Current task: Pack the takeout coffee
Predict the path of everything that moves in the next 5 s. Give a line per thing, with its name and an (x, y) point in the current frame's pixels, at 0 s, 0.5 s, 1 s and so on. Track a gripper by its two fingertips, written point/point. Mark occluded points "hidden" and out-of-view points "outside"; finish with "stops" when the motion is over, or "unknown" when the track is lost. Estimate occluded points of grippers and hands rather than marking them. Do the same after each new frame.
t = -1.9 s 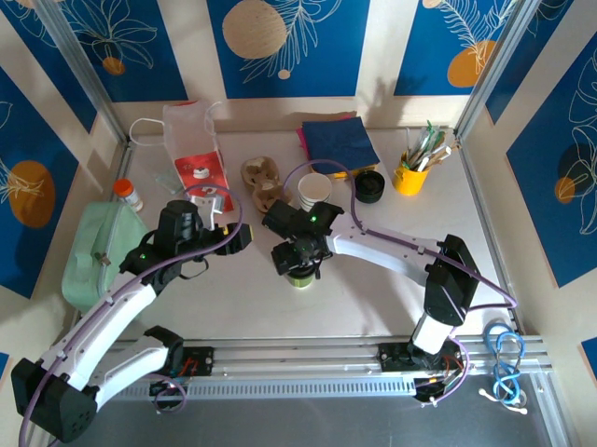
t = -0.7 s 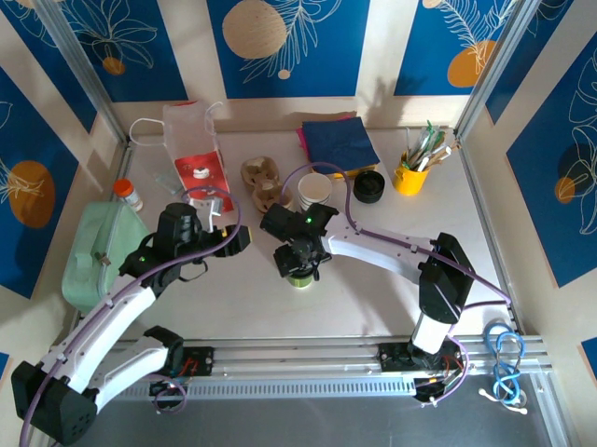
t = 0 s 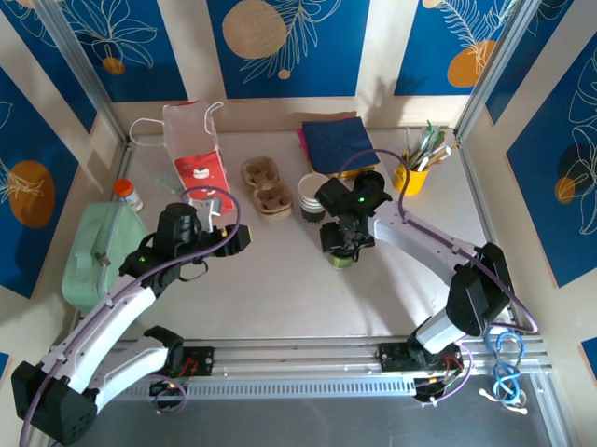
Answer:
green coffee cup with black lid: (342, 250) (376, 230) (402, 218) (418, 213) (422, 212) (422, 212) (422, 212) (422, 212) hidden hidden hidden
robot's left gripper: (230, 234)/(249, 232) (232, 233)/(250, 231) (234, 231)/(252, 229) (235, 232)/(253, 230) (235, 232)/(253, 230) (234, 232)/(251, 230) (233, 233)/(251, 231) (235, 232)/(254, 229) (241, 231)/(259, 226) (246, 223)/(258, 216) (254, 211)/(260, 207)
robot's right gripper: (334, 245)/(360, 240) (368, 224)/(394, 226) (393, 212)/(418, 218) (415, 207)/(439, 217) (415, 205)/(441, 216) (417, 200)/(445, 213) (419, 189)/(448, 204) (358, 207)/(382, 217) (325, 221)/(347, 226) (322, 227)/(345, 230) (324, 227)/(347, 230)

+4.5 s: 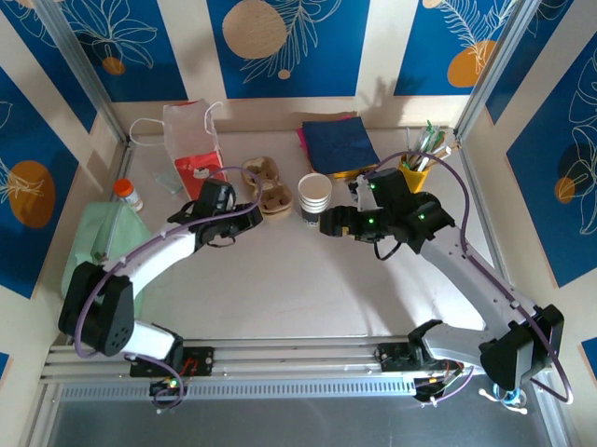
brown pulp cup carrier: (267, 185) (267, 185) (267, 185) (268, 184) (270, 183) (270, 183) (267, 181) (265, 179) (262, 178) (270, 208) (275, 221)
robot's left gripper: (247, 223)/(258, 216) (254, 211)/(260, 207) (255, 206)/(261, 202) (257, 203)/(263, 198) (260, 201)/(264, 197) (262, 199)/(263, 198) (263, 192)/(263, 192) (257, 190)/(257, 189) (244, 196)/(245, 196) (242, 227)/(242, 227) (249, 236)/(249, 236)
robot's right gripper: (322, 227)/(345, 230) (324, 227)/(347, 230) (324, 228)/(348, 231) (325, 228)/(349, 232) (327, 229)/(351, 234) (330, 228)/(353, 233) (332, 229)/(356, 235) (333, 225)/(356, 230) (327, 213)/(348, 208) (295, 233)/(313, 209) (275, 239)/(290, 207)

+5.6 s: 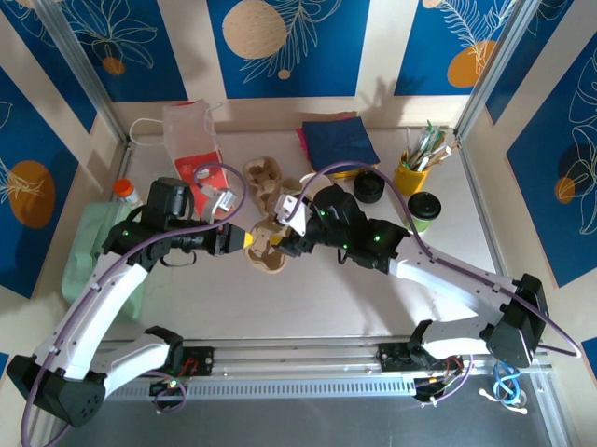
brown pulp cup carrier: (277, 224) (282, 225) (286, 226) (292, 228) (293, 245) (293, 260) (296, 265) (298, 268) (298, 268) (302, 270) (309, 268)
red and white paper bag: (198, 159) (198, 159) (198, 159) (198, 159) (198, 159) (198, 159) (198, 159) (198, 159) (198, 159) (195, 173) (203, 198)
robot's left gripper: (250, 238)/(250, 238) (251, 237)/(251, 237) (252, 238)/(252, 238) (246, 231)/(254, 233) (208, 190)/(220, 190) (160, 154)/(175, 146) (150, 146)/(167, 138) (156, 147)/(174, 139) (166, 150)/(173, 148) (170, 157)/(170, 157) (170, 187)/(170, 187)
robot's right gripper: (274, 236)/(285, 209) (272, 233)/(280, 213) (275, 230)/(280, 218) (281, 235)/(285, 224) (288, 246)/(292, 235) (290, 260)/(293, 249) (293, 268)/(297, 256) (296, 270)/(299, 258) (297, 271)/(301, 259) (301, 272)/(305, 261) (306, 268)/(311, 257)

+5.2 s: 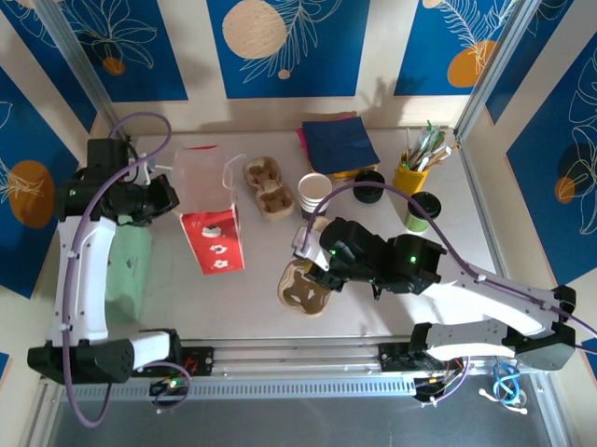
brown pulp cup carrier: (312, 266) (326, 254) (322, 235) (312, 210) (303, 214) (296, 218) (295, 219) (294, 220) (293, 223) (292, 227) (293, 228)
red and white paper bag: (209, 209) (240, 244) (276, 246) (289, 250) stops
robot's left gripper: (176, 201)/(176, 201) (207, 233)/(208, 233) (243, 235)/(243, 235) (254, 238)/(254, 238) stops
robot's right gripper: (309, 267)/(314, 256) (320, 251)/(326, 238) (314, 235)/(320, 221) (301, 207)/(307, 196) (289, 209)/(294, 200) (287, 224)/(291, 217) (289, 225)/(293, 218) (285, 221)/(290, 214) (289, 203)/(295, 197) (285, 228)/(291, 220) (293, 232)/(299, 224)

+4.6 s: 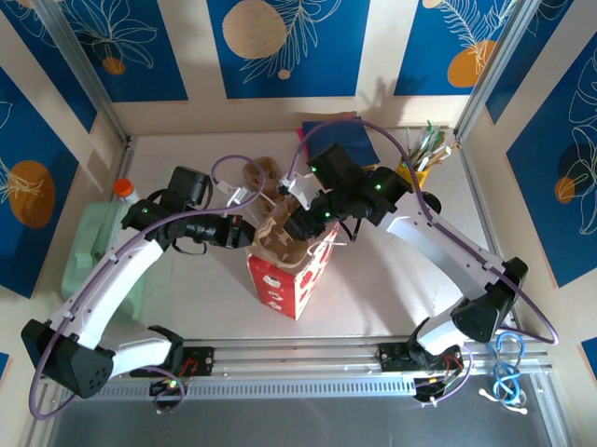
brown pulp cup carrier: (292, 227) (293, 229) (295, 230) (293, 233) (294, 231) (296, 226) (296, 225) (294, 234) (293, 245) stops
robot's right gripper: (288, 229)/(293, 222) (294, 233)/(300, 225) (296, 236)/(302, 228) (294, 239)/(300, 232) (291, 235)/(297, 226) (297, 228)/(303, 219) (299, 222)/(305, 213) (296, 233)/(302, 224) (293, 247)/(298, 238) (291, 251)/(296, 242) (291, 253)/(296, 245)

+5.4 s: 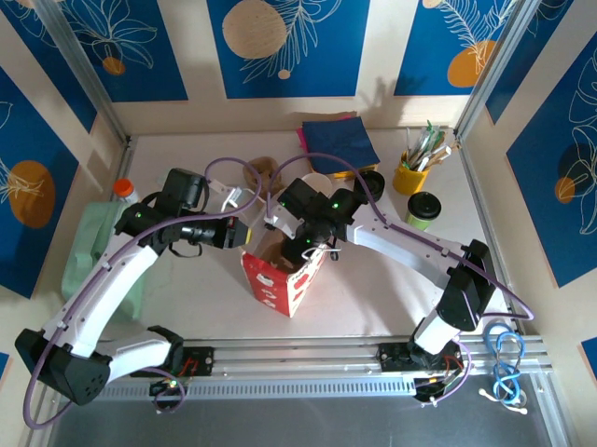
brown pulp cup carrier: (289, 250) (289, 254) (289, 258) (289, 260) (288, 260) (286, 260) (285, 260) (285, 260) (286, 259) (286, 260) (286, 266)
red and white paper bag: (285, 251) (285, 251) (285, 251) (285, 250) (285, 248) (283, 245) (282, 243) (282, 243) (279, 243) (276, 250) (276, 264)
robot's left gripper: (250, 236)/(250, 236) (250, 236)/(250, 236) (251, 234)/(251, 234) (251, 233)/(251, 233) (251, 234)/(251, 234) (249, 233)/(252, 234) (233, 218)/(249, 223) (210, 215)/(229, 222) (209, 215)/(228, 221) (208, 212)/(223, 217) (199, 204)/(213, 209)
robot's right gripper: (291, 254)/(296, 246) (289, 257)/(295, 248) (289, 262)/(297, 250) (285, 261)/(300, 239) (270, 251)/(288, 231) (307, 198)/(331, 199) (329, 212)/(353, 222) (316, 212)/(339, 219) (317, 213)/(326, 215) (317, 217)/(317, 217) (308, 232)/(308, 232)

